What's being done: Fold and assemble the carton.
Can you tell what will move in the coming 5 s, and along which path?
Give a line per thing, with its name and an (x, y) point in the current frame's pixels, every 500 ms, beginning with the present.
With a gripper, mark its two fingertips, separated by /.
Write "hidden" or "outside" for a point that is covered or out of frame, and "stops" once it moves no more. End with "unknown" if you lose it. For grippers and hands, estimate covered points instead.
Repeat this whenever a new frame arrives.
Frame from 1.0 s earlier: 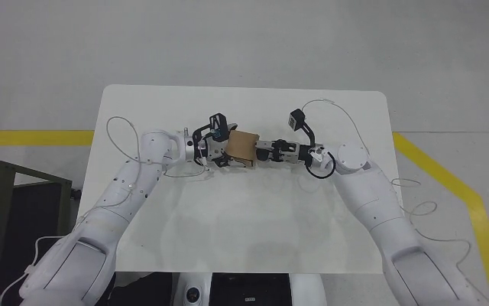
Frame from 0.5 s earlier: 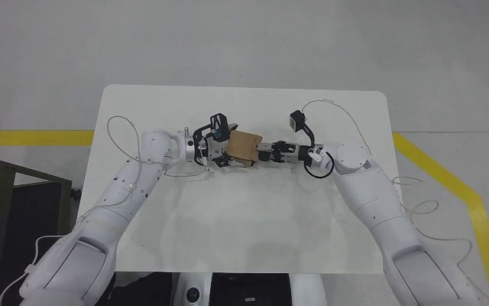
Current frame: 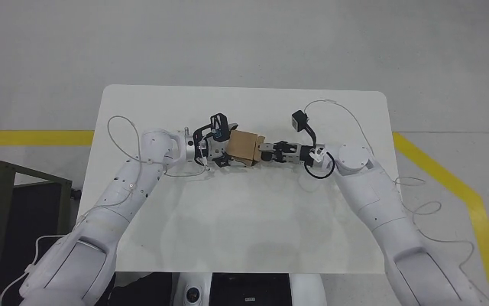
robot's left gripper: (237, 126)/(245, 167) (236, 125)/(245, 167) (236, 125)/(244, 167) (236, 125)/(244, 167) (236, 125)/(244, 167) (237, 125)/(245, 167) (237, 126)/(245, 168) (226, 121)/(235, 163) (195, 105)/(212, 146) (172, 80)/(196, 121) (159, 66)/(188, 105)
robot's right gripper: (258, 147)/(260, 151) (253, 147)/(255, 150) (253, 143)/(256, 149) (257, 146)/(259, 150) (257, 155)/(257, 155) (252, 155)/(252, 155) (249, 153)/(249, 153) (260, 145)/(263, 149) (301, 116)/(301, 117) (345, 90)/(349, 90) (351, 88)/(355, 90)

